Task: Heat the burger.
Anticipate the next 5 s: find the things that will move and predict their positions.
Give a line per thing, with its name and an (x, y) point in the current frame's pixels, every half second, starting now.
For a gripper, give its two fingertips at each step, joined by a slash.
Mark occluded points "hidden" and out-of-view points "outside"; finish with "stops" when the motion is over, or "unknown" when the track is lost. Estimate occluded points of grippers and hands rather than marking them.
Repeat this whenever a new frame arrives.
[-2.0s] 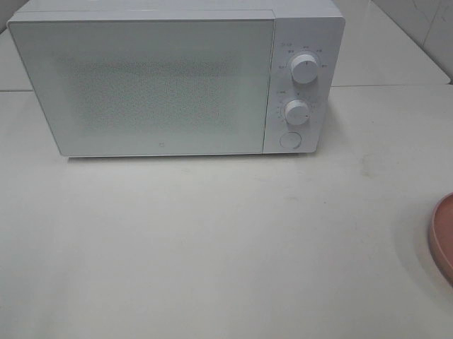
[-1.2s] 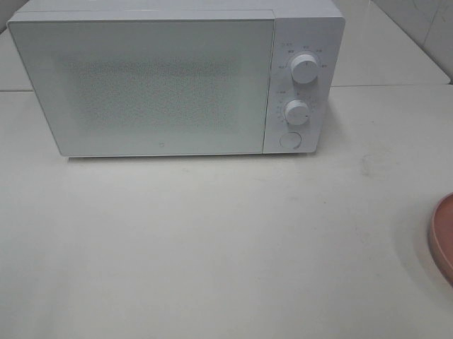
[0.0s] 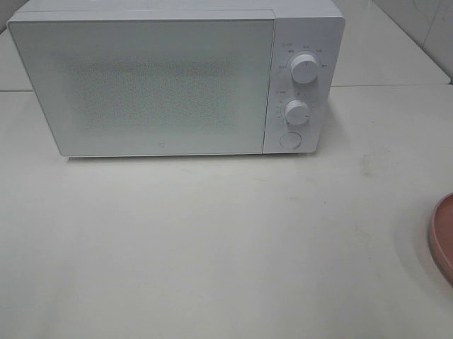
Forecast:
black robot gripper: outside outside outside (396, 104)/(402, 102) (366, 120)/(372, 118) (331, 140)/(337, 138) (310, 153)/(316, 151) (302, 157)/(307, 156) (317, 158)/(320, 155) (324, 157)/(325, 153) (311, 154)/(313, 149)

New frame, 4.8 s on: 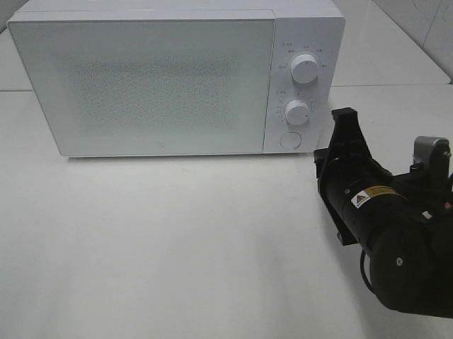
white microwave door: (151, 87) (151, 87) (151, 87) (151, 87) (151, 87) (151, 87) (150, 102) (120, 137) (110, 146) stops
black robot gripper: (316, 155)/(318, 150) (304, 152)/(305, 148) (299, 140)/(300, 136) (291, 141)/(293, 137) (288, 143)/(290, 138) (287, 142)/(289, 138) (287, 141)/(288, 136) (287, 141)/(288, 136) (287, 138)/(289, 134) (294, 142)/(296, 137) (303, 166)/(305, 162)

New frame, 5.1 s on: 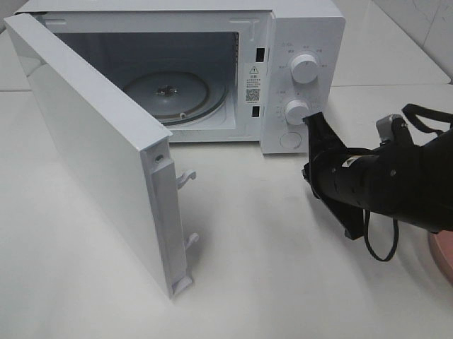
black robot gripper: (305, 172)/(307, 168) (323, 194)/(336, 191) (341, 217)/(366, 213) (360, 239)/(395, 236) (387, 239)/(421, 235) (415, 239)/(446, 234) (414, 252)/(446, 245) (408, 261)/(441, 253) (408, 263)/(441, 255) (417, 262)/(441, 254) (430, 259)/(442, 254)

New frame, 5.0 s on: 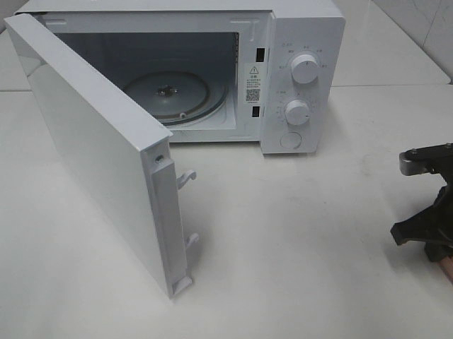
pink plate: (444, 237) hidden hidden hidden hidden hidden (444, 190) (433, 192) (423, 194) (397, 203) (367, 206)
burger with lettuce: hidden hidden hidden hidden hidden hidden hidden hidden (423, 165) (393, 173) (353, 175)
black robot gripper: (430, 259)/(442, 254) (442, 268)/(449, 260) (449, 269)/(452, 260) (452, 258)/(452, 250) (452, 242)/(452, 235) (452, 227)/(452, 219) (452, 215)/(452, 206) (450, 211)/(451, 201) (448, 207)/(450, 196) (432, 197)/(435, 184) (402, 197)/(403, 184)

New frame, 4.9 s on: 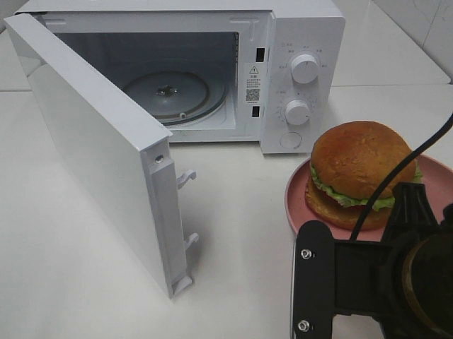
pink plate: (374, 206) (342, 204) (322, 198) (312, 186) (306, 176) (302, 171) (297, 174) (290, 174) (277, 169) (261, 162) (239, 153)
burger with lettuce: (362, 175) (318, 172) (295, 167) (285, 155) (278, 149) (272, 147) (268, 151) (261, 153) (249, 148) (236, 141) (213, 132)
black robot gripper: (408, 198)/(410, 185) (375, 193)/(375, 180) (355, 186)/(355, 173) (345, 170)/(344, 158) (339, 158)/(338, 145) (335, 150)/(335, 138) (338, 149)/(337, 138) (337, 148)/(336, 137) (325, 143)/(324, 132) (311, 137)/(309, 126) (281, 126)/(279, 115)

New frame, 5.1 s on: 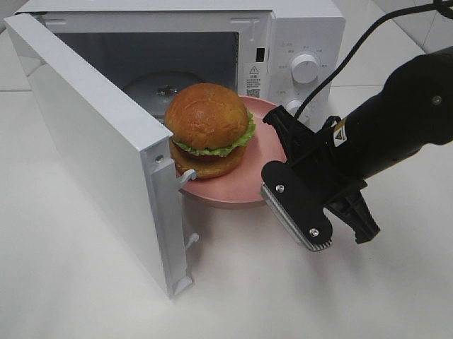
pink plate: (234, 150) (214, 141) (194, 132) (181, 118) (171, 103) (171, 93) (173, 87) stops
burger with lettuce: (208, 130) (194, 123) (172, 115) (162, 98) (154, 79) (156, 70) (158, 65) stops
black robot gripper: (274, 124)/(273, 113) (253, 112)/(252, 102) (228, 99)/(227, 90) (213, 85)/(212, 75) (201, 69)/(201, 60) (197, 62)/(196, 53) (194, 57)/(193, 49) (189, 57)/(189, 48) (185, 59)/(185, 47) (183, 71)/(187, 45) (184, 91)/(193, 46)

